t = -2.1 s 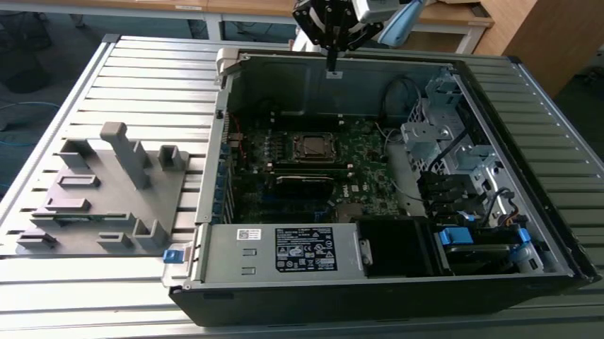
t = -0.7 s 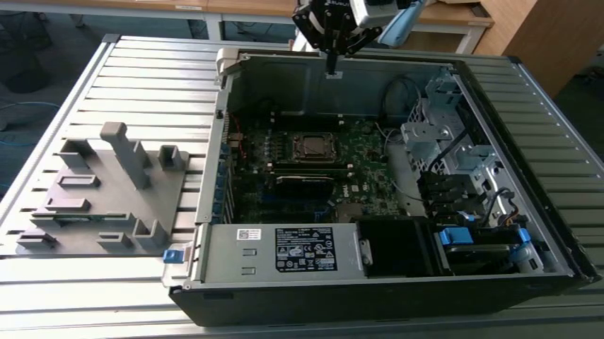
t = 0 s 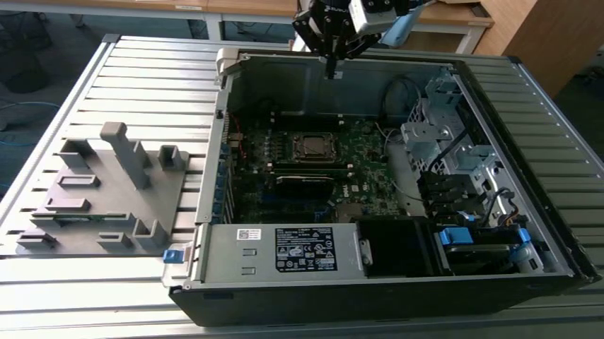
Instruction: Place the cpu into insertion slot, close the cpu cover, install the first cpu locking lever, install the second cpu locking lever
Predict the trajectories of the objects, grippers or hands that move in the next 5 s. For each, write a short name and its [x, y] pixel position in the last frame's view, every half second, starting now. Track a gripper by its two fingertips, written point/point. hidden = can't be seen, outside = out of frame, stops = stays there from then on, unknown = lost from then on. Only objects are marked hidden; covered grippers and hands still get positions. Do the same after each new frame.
gripper: [330, 78]/[330, 78] [329, 82]/[329, 82] [329, 83]/[329, 83] [329, 83]/[329, 83] [329, 85]/[329, 85] [329, 85]/[329, 85] [329, 86]/[329, 86] [329, 89]/[329, 89] [329, 94]/[329, 94] [329, 99]/[329, 99] [328, 104]/[328, 104]

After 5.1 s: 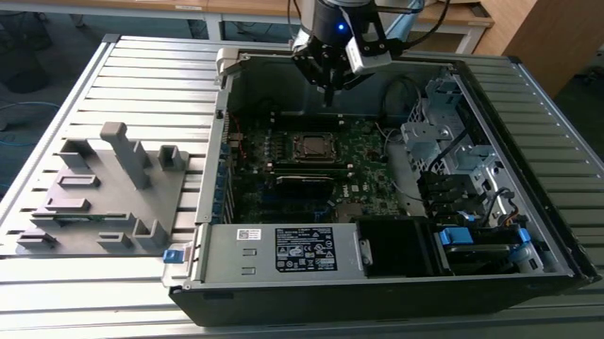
gripper: [328, 105]/[328, 105] [328, 111]/[328, 111] [327, 115]/[327, 115] [327, 115]/[327, 115] [327, 115]/[327, 115] [327, 116]/[327, 116] [326, 119]/[326, 119] stops

